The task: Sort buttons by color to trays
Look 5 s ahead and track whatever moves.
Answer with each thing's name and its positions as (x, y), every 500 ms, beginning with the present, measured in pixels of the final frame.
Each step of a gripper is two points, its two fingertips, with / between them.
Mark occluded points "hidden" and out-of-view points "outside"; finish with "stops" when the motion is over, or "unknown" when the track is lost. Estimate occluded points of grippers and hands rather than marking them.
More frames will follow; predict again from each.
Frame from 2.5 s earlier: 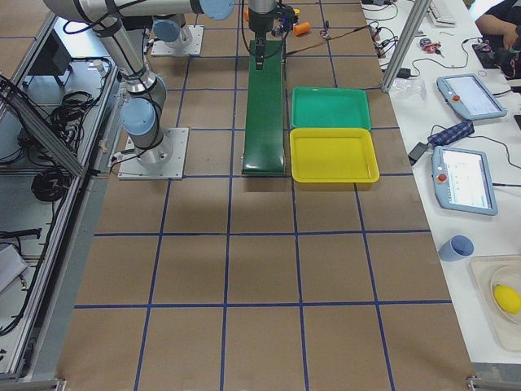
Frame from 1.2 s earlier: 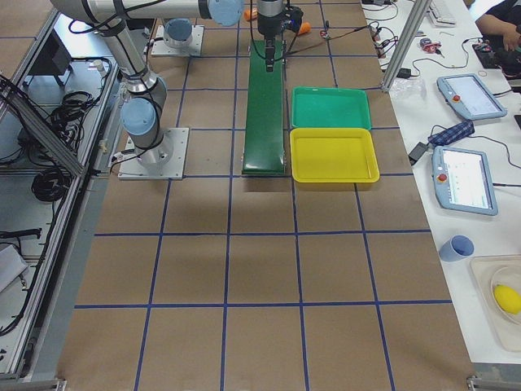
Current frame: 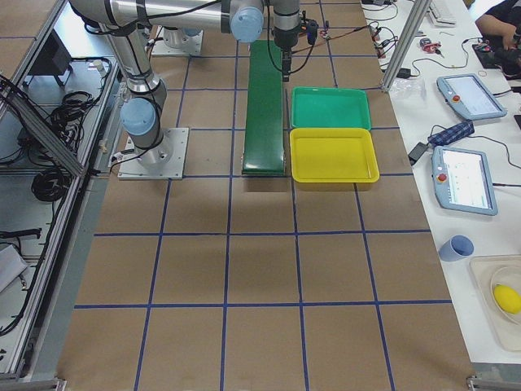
orange cylinder with white print: hidden hidden hidden hidden hidden (263, 29) (262, 41) (263, 47) (265, 51) (266, 55) (266, 58)
robot's left gripper: (251, 6)/(257, 13) (252, 12)/(258, 19) (253, 16)/(256, 20) outside/(262, 4) (263, 8)/(269, 12) (263, 29)/(272, 32) (259, 41)/(267, 44) (261, 44)/(273, 48) (268, 26)/(283, 32) (284, 12)/(294, 19) (304, 10)/(312, 18)
robot's right gripper: (286, 65)/(286, 81) (285, 63)/(286, 79) (286, 62)/(286, 79) (287, 61)/(287, 77) (287, 61)/(287, 77) (287, 58)/(287, 75) (275, 52)/(275, 68) (269, 54)/(269, 71) (268, 53)/(267, 70) stops

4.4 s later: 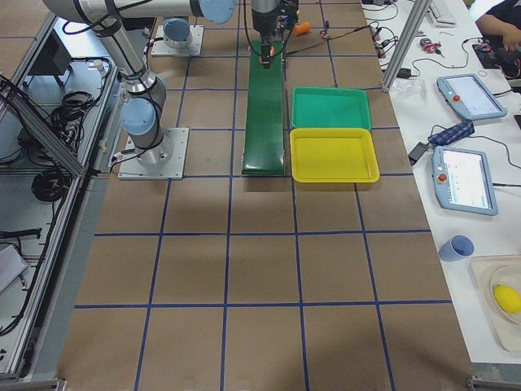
orange cylinder with white print: (266, 55) (266, 58) (266, 60) (266, 63) (266, 66) (266, 69) (265, 73) (265, 76) (265, 79) (265, 82) (265, 85)
plain orange cylinder: (301, 29) (301, 29) (301, 29) (301, 29) (299, 21) (297, 14) (280, 30) (275, 36) (271, 42) (267, 47) (267, 51)
robot's left gripper: (281, 13)/(291, 20) (302, 9)/(311, 17) (306, 20)/(313, 28) (304, 29)/(309, 37) (301, 34)/(304, 38) (295, 25)/(298, 27) (279, 39)/(282, 40) (271, 50)/(275, 51) (267, 52)/(270, 54) (263, 53)/(271, 55) (261, 49)/(276, 54)
robot's right gripper: (267, 52)/(266, 68) (265, 52)/(264, 68) (264, 53)/(264, 69) (264, 53)/(263, 69) (263, 53)/(263, 69) (263, 53)/(263, 70) (263, 53)/(263, 70) (263, 54)/(263, 70) (261, 56)/(261, 72) (257, 58)/(257, 74) (257, 58)/(256, 75)

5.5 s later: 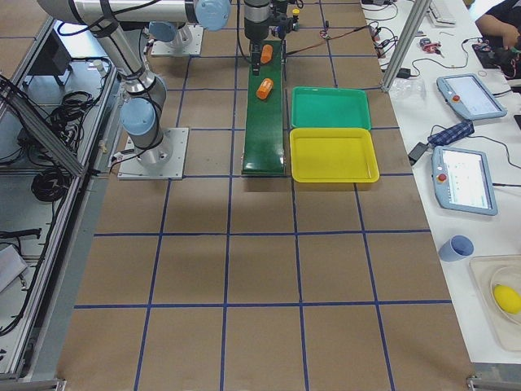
orange cylinder with white print: (265, 89) (265, 92) (265, 95) (264, 99) (264, 102) (264, 106) (264, 110) (264, 113) (264, 117) (263, 120) (263, 124)
plain orange cylinder: (266, 54) (266, 57) (266, 60) (266, 63) (266, 66) (265, 69) (265, 72) (265, 75) (265, 78) (265, 81) (265, 84)
robot's left gripper: (267, 36)/(283, 41) (271, 12)/(284, 19) (276, 15)/(287, 21) (276, 30)/(285, 36) (274, 32)/(280, 37) (276, 31)/(278, 34) (269, 37)/(269, 40) (268, 42)/(268, 47) (277, 19)/(278, 29) (289, 2)/(288, 10) (299, 7)/(295, 14)

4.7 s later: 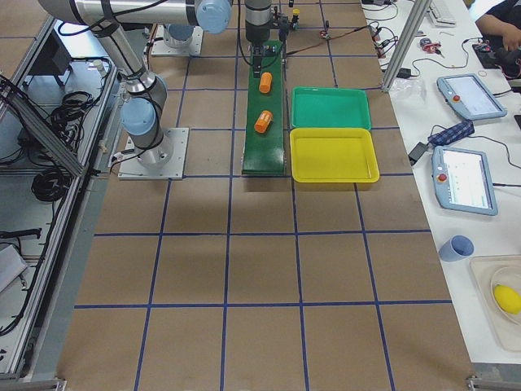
orange cylinder with white print: (263, 121) (263, 125) (263, 129) (263, 132) (262, 136) (262, 140) (262, 143) (262, 147) (262, 152) (262, 156) (261, 160)
plain orange cylinder: (265, 82) (265, 86) (265, 89) (265, 92) (265, 95) (265, 98) (265, 101) (265, 104) (265, 108) (265, 111) (265, 115)
green push button: (269, 50) (269, 53) (269, 56) (268, 59) (268, 61) (268, 64) (268, 67) (268, 70) (268, 72) (268, 75) (268, 78)
yellow push button: (296, 15) (296, 15) (296, 15) hidden hidden hidden hidden hidden hidden hidden (265, 59)
robot's left gripper: (294, 4)/(291, 11) (300, 9)/(296, 16) (298, 15)/(295, 22) (296, 17)/(295, 21) (290, 6)/(290, 9) (273, 20)/(274, 24) (268, 35)/(269, 40) (267, 35)/(269, 40) (266, 41)/(267, 48) (272, 33)/(276, 46) (284, 8)/(287, 17)

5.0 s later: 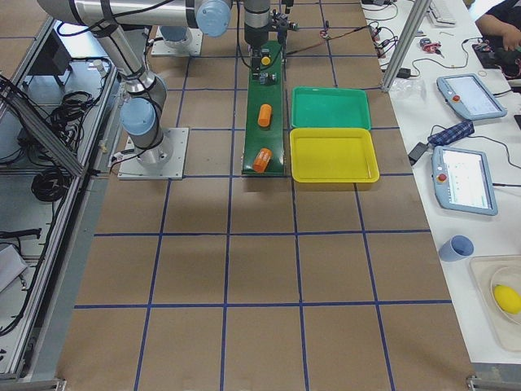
orange cylinder with white print: (261, 160) (262, 165) (253, 183) (244, 203) stops
plain orange cylinder: (265, 115) (265, 119) (265, 122) (265, 126) (265, 130) (265, 134) (264, 138) (264, 142) (264, 146) (264, 150) (264, 154)
green push button: (268, 78) (268, 82) (268, 85) (268, 88) (267, 91) (267, 95) (268, 97) (270, 100) (271, 103) (295, 97) (308, 106)
yellow push button: (265, 59) (265, 62) (265, 65) (265, 67) (265, 70) (265, 73) (265, 76) (265, 79) (265, 82) (265, 85) (265, 89)
robot's left gripper: (284, 9)/(287, 18) (293, 3)/(292, 10) (293, 15)/(289, 22) (290, 22)/(286, 30) (290, 26)/(288, 29) (290, 17)/(289, 20) (287, 29)/(286, 33) (275, 43)/(275, 47) (267, 46)/(267, 50) (271, 35)/(272, 44) (280, 12)/(282, 20)
robot's right gripper: (256, 63)/(255, 79) (256, 63)/(255, 79) (258, 63)/(257, 79) (262, 68)/(261, 84) (269, 71)/(267, 88) (272, 77)/(269, 93) (266, 85)/(263, 100) (266, 94)/(264, 105) (271, 99)/(271, 104) (294, 93)/(293, 98) (311, 104)/(311, 109)

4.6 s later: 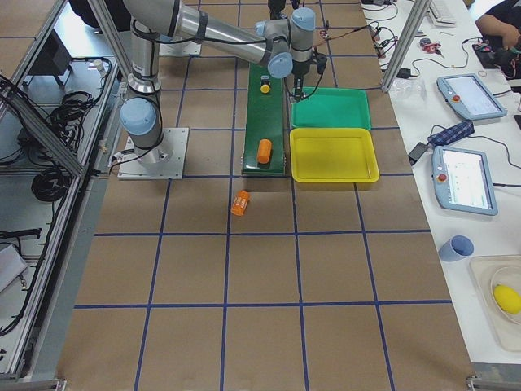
orange cylinder with white print: (240, 203) (240, 203) (240, 203) (240, 203) (234, 202) (225, 202) (215, 201) (203, 200) (192, 199) (186, 199) (182, 198)
plain orange cylinder: (264, 151) (264, 155) (264, 159) (264, 163) (263, 178) (263, 197) (264, 209) (269, 212) (274, 214) stops
green push button: (298, 96) (310, 108) (314, 112) stops
yellow push button: (265, 86) (265, 89) (265, 92) (265, 95) (265, 98) (265, 102) (265, 105) (265, 109) (266, 112) (274, 117) (286, 121)
robot's left gripper: (273, 30)/(274, 40) (281, 10)/(282, 18) (287, 8)/(286, 15) (287, 17)/(284, 24) (286, 19)/(282, 26) (284, 19)/(282, 23) (283, 23)/(283, 27) (276, 39)/(277, 43) (266, 50)/(268, 55) (273, 42)/(276, 50) (276, 11)/(279, 21)
robot's right gripper: (297, 95)/(297, 100) (312, 104)/(312, 110) (312, 92)/(311, 106) (297, 86)/(285, 98) (280, 92)/(262, 99) (275, 94)/(256, 99) (275, 97)/(256, 101) (276, 102)/(257, 106) (270, 108)/(257, 111) (272, 106)/(264, 109) (285, 106)/(279, 111)

